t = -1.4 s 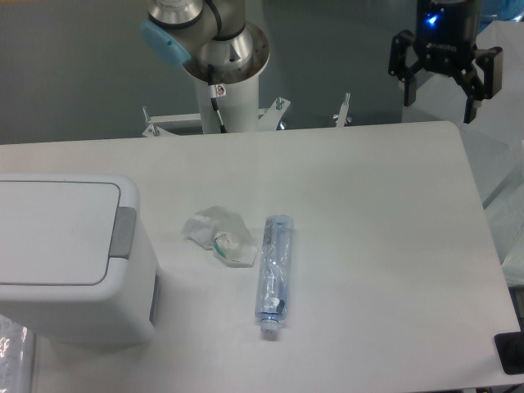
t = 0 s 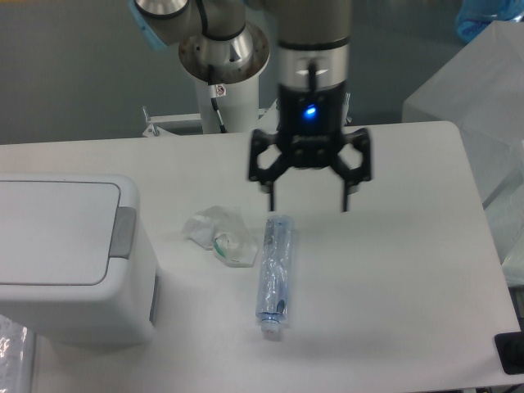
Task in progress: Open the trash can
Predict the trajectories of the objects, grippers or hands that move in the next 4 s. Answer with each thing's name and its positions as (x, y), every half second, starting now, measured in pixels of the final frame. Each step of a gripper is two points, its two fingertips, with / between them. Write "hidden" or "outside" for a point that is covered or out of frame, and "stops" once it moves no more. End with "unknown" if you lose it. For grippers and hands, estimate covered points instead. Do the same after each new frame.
gripper: (343, 208)/(276, 208) (239, 240)/(173, 243) (199, 246)/(132, 247) (195, 242)/(129, 243) (195, 243)/(130, 245) (196, 246)/(132, 247) (197, 247)/(133, 248) (245, 239)/(174, 243) (380, 214)/(310, 224)

